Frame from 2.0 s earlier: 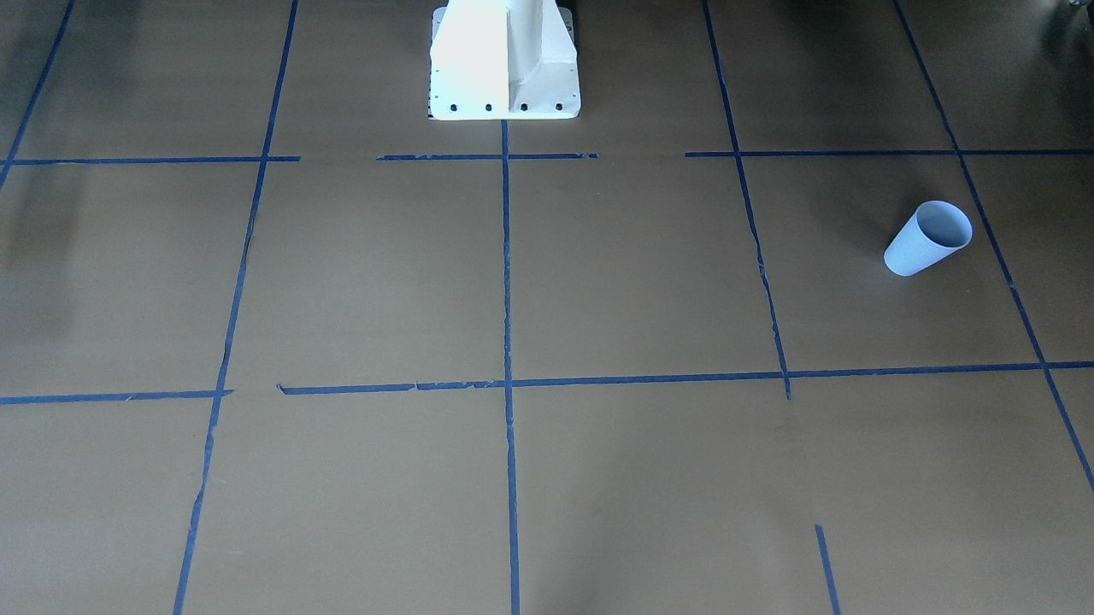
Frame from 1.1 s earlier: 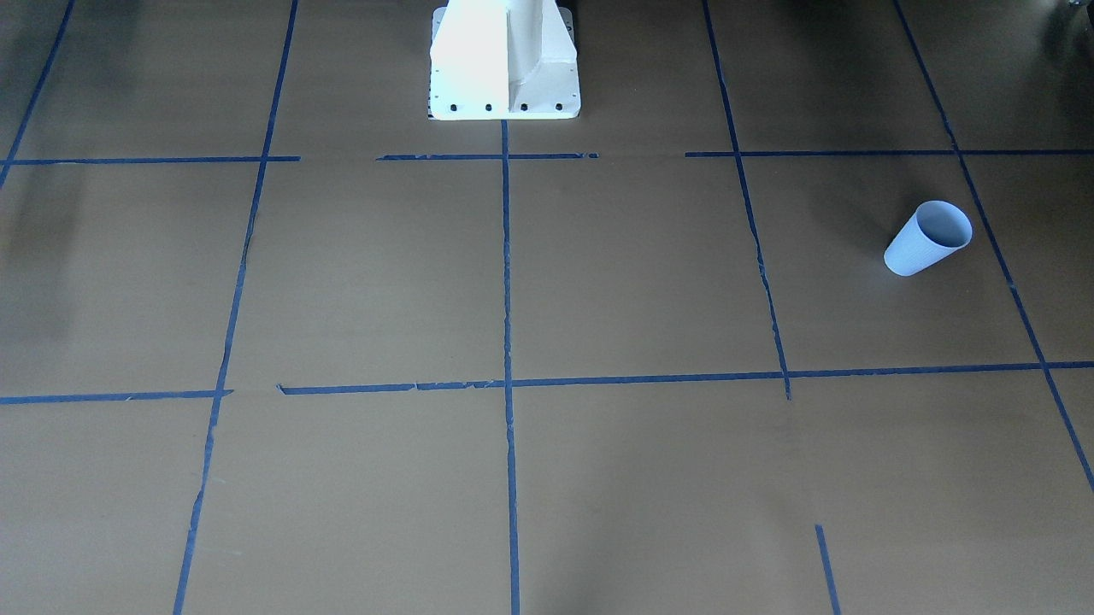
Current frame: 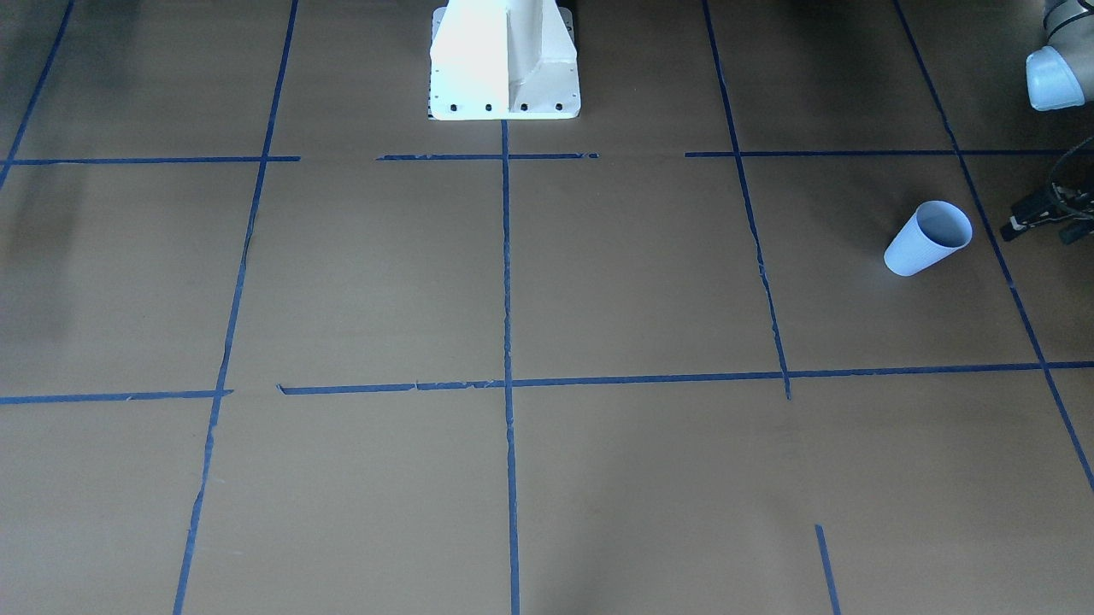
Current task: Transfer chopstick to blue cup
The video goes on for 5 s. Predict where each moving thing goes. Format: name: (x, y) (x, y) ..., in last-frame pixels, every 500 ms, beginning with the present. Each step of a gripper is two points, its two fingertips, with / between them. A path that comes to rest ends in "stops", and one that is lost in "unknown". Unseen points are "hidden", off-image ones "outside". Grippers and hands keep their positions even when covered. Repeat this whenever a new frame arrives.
blue cup: (927, 237) (927, 237) (927, 237) (901, 247) (826, 261) (711, 264) (595, 268) (512, 270) stops
robot's left gripper: (1064, 241)/(1009, 238) (1014, 229)/(963, 225) (969, 231)/(926, 227) (939, 234)/(932, 234) (814, 268)/(812, 268) (592, 263)/(589, 263) (547, 253)/(544, 253) (535, 264)/(533, 264) (533, 265)/(527, 267) (545, 246)/(500, 251) (604, 250)/(539, 255)

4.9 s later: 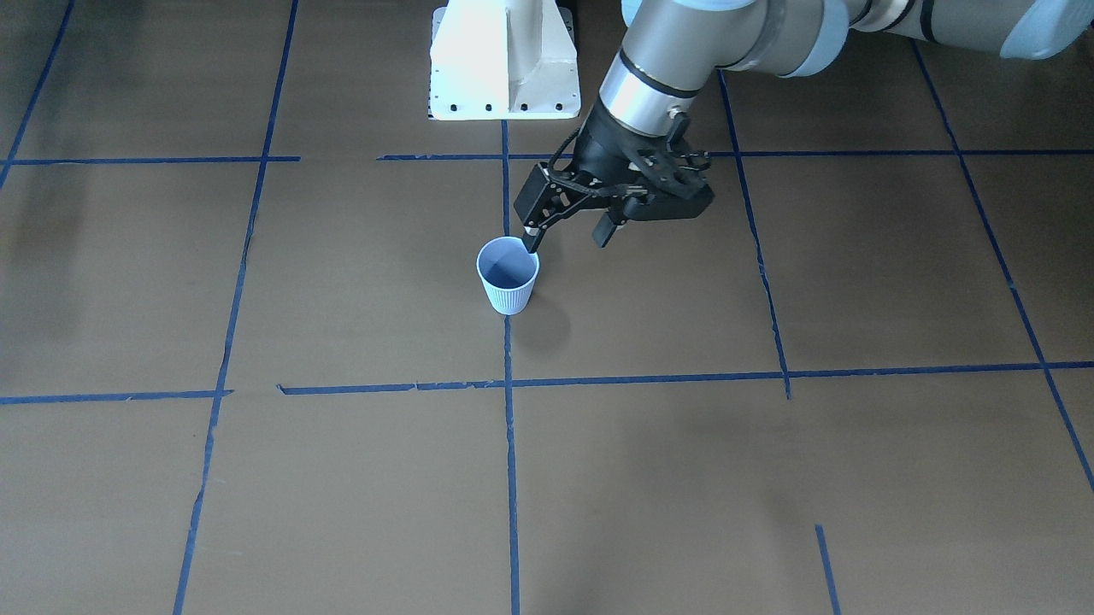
robot's left gripper: (592, 245)/(528, 249) (643, 268)/(579, 276) (667, 276)/(605, 286) (670, 270)/(607, 279) (674, 267)/(611, 275) (682, 265)/(619, 273) (681, 258)/(618, 264) stops

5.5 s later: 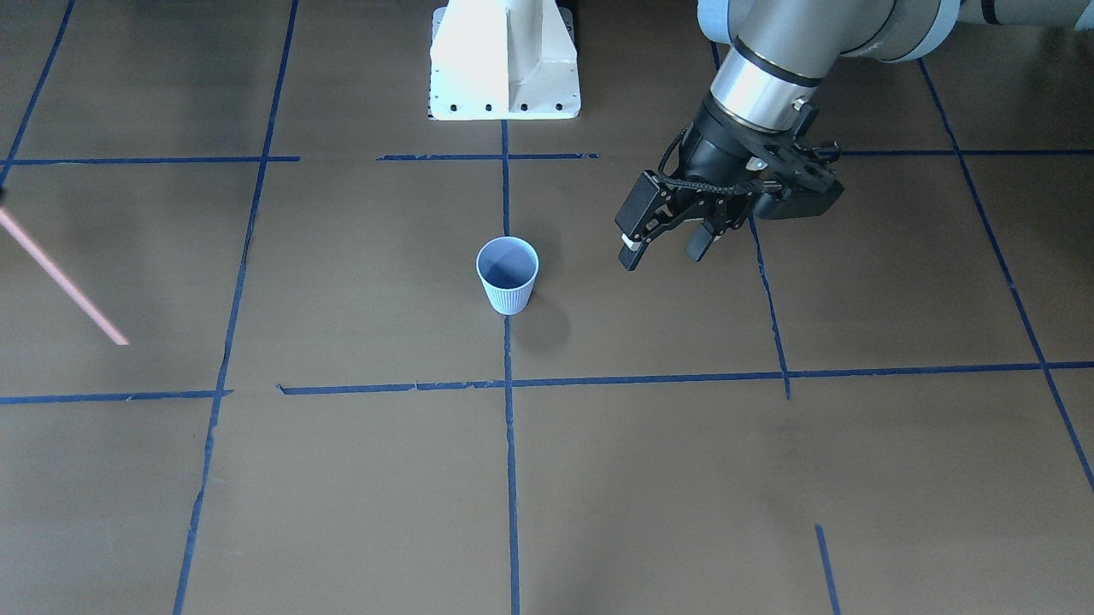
pink chopstick: (60, 275) (358, 209) (431, 217) (474, 234) (485, 234) (493, 231) stops
robot's left gripper: (687, 260)/(626, 267) (693, 268)/(633, 277) (699, 272)/(641, 279) (698, 271)/(640, 279) (699, 272)/(640, 279) (707, 276)/(649, 284) (787, 298)/(725, 304) (974, 313)/(906, 311) outside outside outside
robot's right gripper: outside (315, 149)/(309, 151) (421, 127)/(415, 128) (444, 186)/(439, 187) (470, 206)/(464, 207) (478, 206)/(441, 214) (311, 247)/(250, 250) (55, 295)/outside outside outside outside

